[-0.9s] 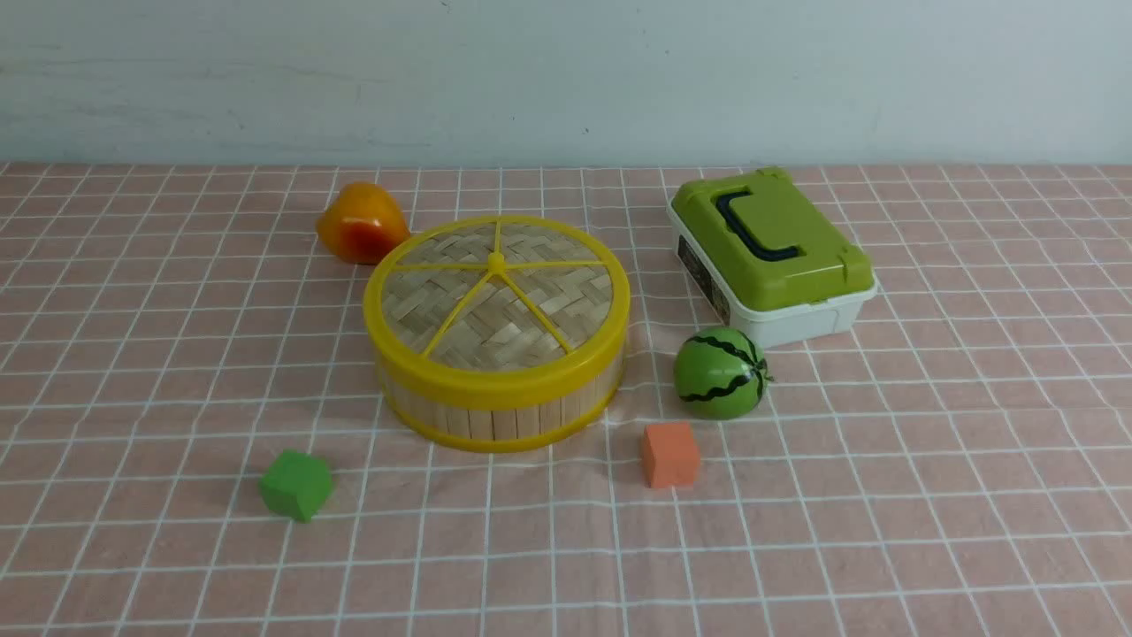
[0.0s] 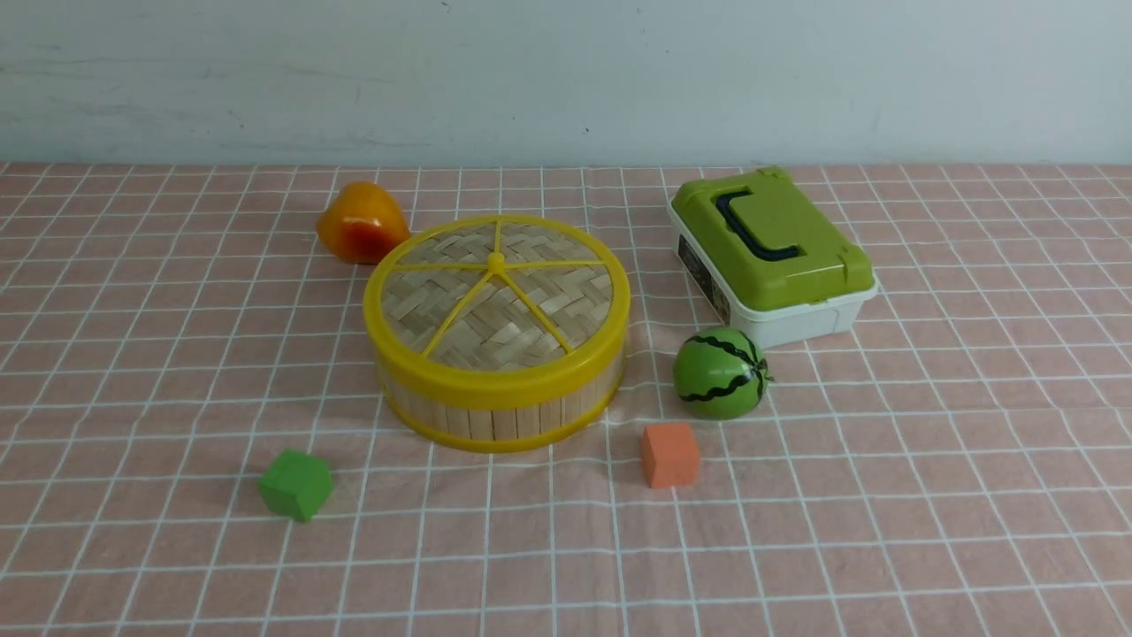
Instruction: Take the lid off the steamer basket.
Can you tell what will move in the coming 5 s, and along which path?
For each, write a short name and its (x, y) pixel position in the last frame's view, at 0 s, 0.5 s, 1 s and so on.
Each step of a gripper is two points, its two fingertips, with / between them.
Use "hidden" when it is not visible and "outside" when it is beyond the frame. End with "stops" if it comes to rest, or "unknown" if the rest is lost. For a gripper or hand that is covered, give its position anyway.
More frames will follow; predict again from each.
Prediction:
yellow-rimmed woven steamer lid: (497, 304) (497, 304) (497, 304) (497, 304) (497, 304) (497, 304) (497, 304) (496, 296) (493, 276) (461, 253) (282, 303)
robot's left gripper: outside outside outside outside (303, 173)/(303, 173) (478, 220)/(505, 223) (493, 223)/(542, 230) (483, 252)/(527, 259) (497, 255)/(510, 257) (461, 142)/(475, 144) (183, 137)/(200, 138)

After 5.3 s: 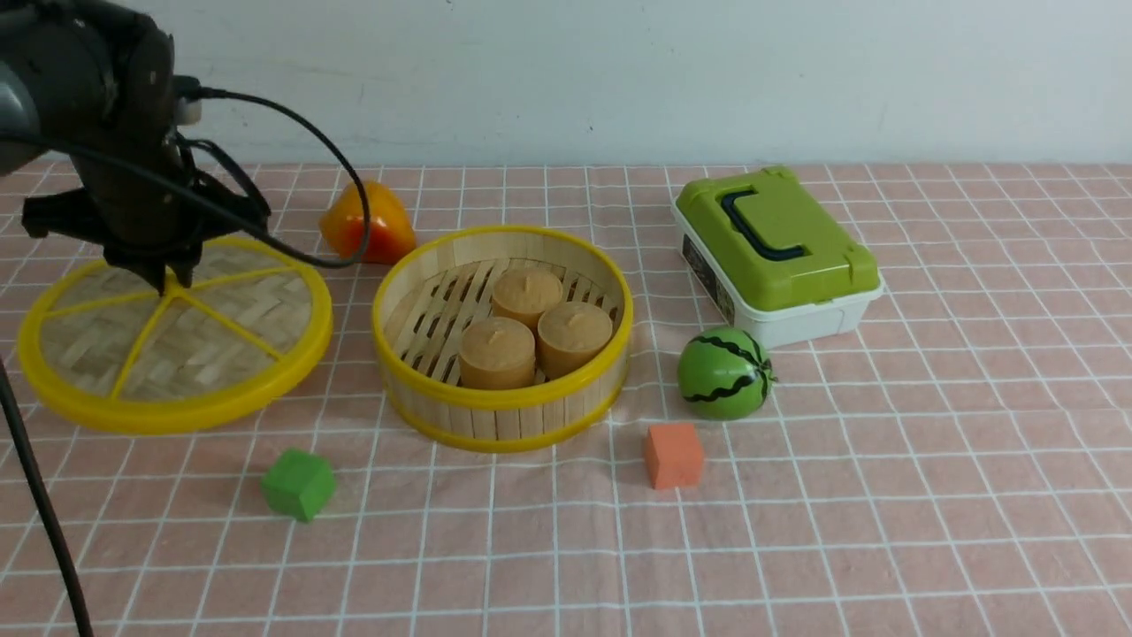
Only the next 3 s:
yellow-rimmed woven steamer lid: (175, 333) (235, 368) stops
robot's left gripper: (165, 273)/(180, 273) (221, 329)/(256, 326) (94, 83)/(117, 80) outside outside outside outside

